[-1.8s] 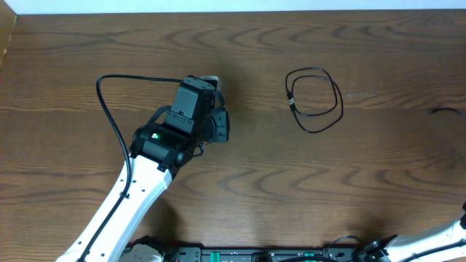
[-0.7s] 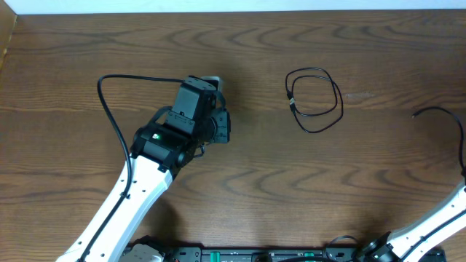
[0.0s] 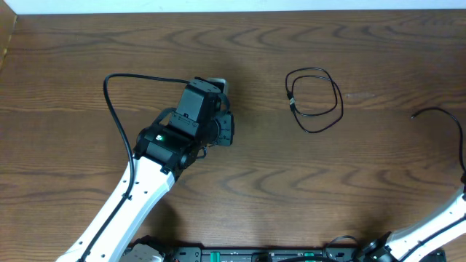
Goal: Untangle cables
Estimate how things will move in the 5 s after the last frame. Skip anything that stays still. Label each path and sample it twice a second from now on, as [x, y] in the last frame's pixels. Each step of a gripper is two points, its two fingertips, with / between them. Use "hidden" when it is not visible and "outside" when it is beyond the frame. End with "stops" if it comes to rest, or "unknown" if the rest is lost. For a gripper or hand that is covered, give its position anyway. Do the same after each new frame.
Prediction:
long black USB cable: [315, 98] [315, 98] [315, 98] [315, 98] [315, 98] [315, 98] [315, 98] [315, 98] [307, 105] [299, 110] [294, 111]
robot's left gripper: [221, 118]/[232, 120] [200, 112]/[215, 113] [157, 112]/[188, 106] [189, 118]/[219, 118] [193, 119]/[223, 121] [193, 126]/[222, 127] [193, 126]/[222, 127] [192, 126]/[222, 127] [192, 131]/[221, 132] [191, 133]/[221, 134] [191, 136]/[221, 136]
robot's right gripper: outside outside [387, 75]/[414, 82] [328, 84]/[363, 90] [324, 95]/[358, 102] [324, 102]/[358, 105] [323, 107]/[356, 109] [326, 108]/[354, 110] [332, 111]/[334, 111] [320, 110]/[320, 110] [330, 86]/[330, 86]

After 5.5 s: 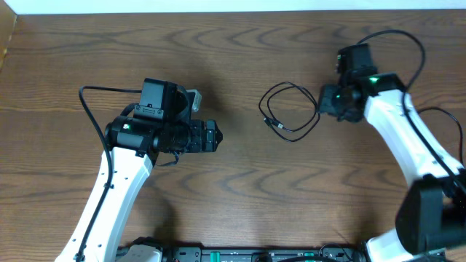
long black USB cable: [289, 111] [289, 111] [289, 111] [289, 111] [276, 110] [267, 110] [276, 115] [288, 118] [293, 119] [295, 122] [296, 126]
robot's left gripper: [191, 137]/[221, 137] [191, 137]/[221, 137] [191, 137]/[221, 138] [190, 140]/[220, 141] [190, 143]/[219, 144] [190, 143]/[220, 144] [201, 128]/[235, 134] [228, 123]/[258, 131] [261, 110]/[287, 122] [272, 94]/[297, 109] [284, 95]/[305, 111]
robot's right gripper: [317, 105]/[335, 110] [310, 122]/[327, 128] [310, 121]/[326, 128] [313, 125]/[317, 127] [293, 113]/[293, 113] [291, 90]/[291, 90] [293, 92]/[293, 92] [317, 87]/[317, 87] [318, 94]/[318, 94] [310, 98]/[310, 98] [308, 103]/[308, 103]

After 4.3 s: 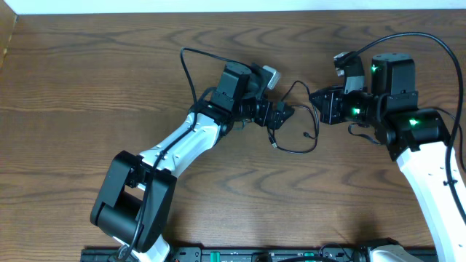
long black USB cable: [295, 120] [296, 125] [300, 137] [304, 148] [304, 148] [304, 148] [304, 148] [304, 148] [304, 149] [303, 149] [280, 134]
robot's left gripper: [268, 96]/[293, 111] [281, 97]/[304, 113] [286, 98]/[298, 107] [280, 105]/[294, 115] [265, 120]/[282, 128] [258, 133]/[275, 141] [256, 134]/[274, 142] [263, 138]/[274, 142] [262, 141]/[272, 145] [261, 142]/[262, 143] [246, 107]/[247, 108]
robot's right gripper: [310, 97]/[310, 97] [309, 101]/[309, 101] [308, 103]/[308, 103] [320, 105]/[320, 105] [331, 115]/[342, 117] [326, 126]/[339, 130] [326, 129]/[339, 133] [326, 129]/[339, 133] [326, 129]/[339, 133] [325, 128]/[339, 133] [308, 129]/[327, 131]

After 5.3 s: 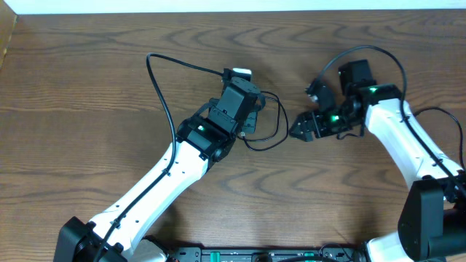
long black USB cable: [261, 122] [255, 121] [247, 120] [245, 120] [286, 109] [334, 87] [359, 63] [391, 44] [459, 57] [452, 70] [458, 77]
robot's left gripper: [240, 102]/[242, 102] [235, 99]/[236, 99] [229, 95]/[231, 95] [225, 93]/[227, 93] [212, 95]/[227, 97] [213, 103]/[229, 105] [220, 110]/[236, 112] [229, 119]/[244, 123] [240, 123]/[256, 128] stops
robot's right gripper: [288, 132]/[308, 127] [270, 126]/[292, 115] [255, 124]/[273, 113] [257, 123]/[257, 123] [289, 109]/[289, 109] [327, 73]/[327, 73] [370, 21]/[370, 21] outside outside outside outside

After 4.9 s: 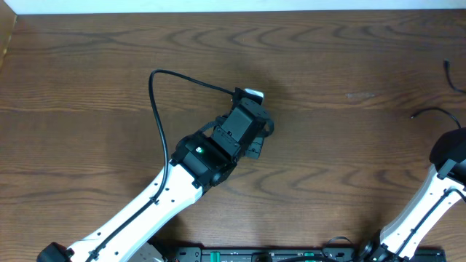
robot's left gripper: [242, 122]/[257, 127] [243, 124]/[258, 129] [247, 127]/[262, 132] [250, 133]/[265, 139] [249, 134]/[264, 140] [249, 133]/[264, 140] [236, 122]/[269, 134] [199, 114]/[238, 121] [152, 119]/[195, 120] [139, 135]/[182, 135] [133, 137]/[178, 136]
robot's right gripper: outside outside [455, 35]/outside [448, 51]/outside outside [444, 70]/outside outside outside [402, 44]/[446, 56] [359, 48]/[402, 53] [321, 41]/[363, 38]

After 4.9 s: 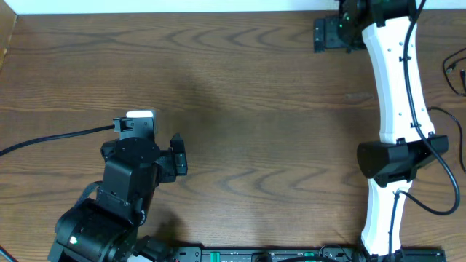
robot's left gripper: [133, 137]/[178, 136] [132, 132]/[177, 131] [116, 142]/[163, 138] [98, 160]/[147, 154] [85, 158]/[136, 145] [103, 135]/[153, 128] [99, 131]/[149, 122] [95, 134]/[145, 124] [95, 133]/[145, 122] [100, 128]/[150, 118] [107, 119]/[159, 119]
robot's right gripper: [321, 44]/[363, 41] [333, 36]/[376, 35] [340, 37]/[382, 34] [315, 38]/[357, 32] [336, 36]/[380, 32] [356, 39]/[399, 39] [362, 42]/[406, 43] [374, 55]/[422, 56] [376, 91]/[426, 95] [379, 80]/[431, 84] [378, 95]/[431, 97]

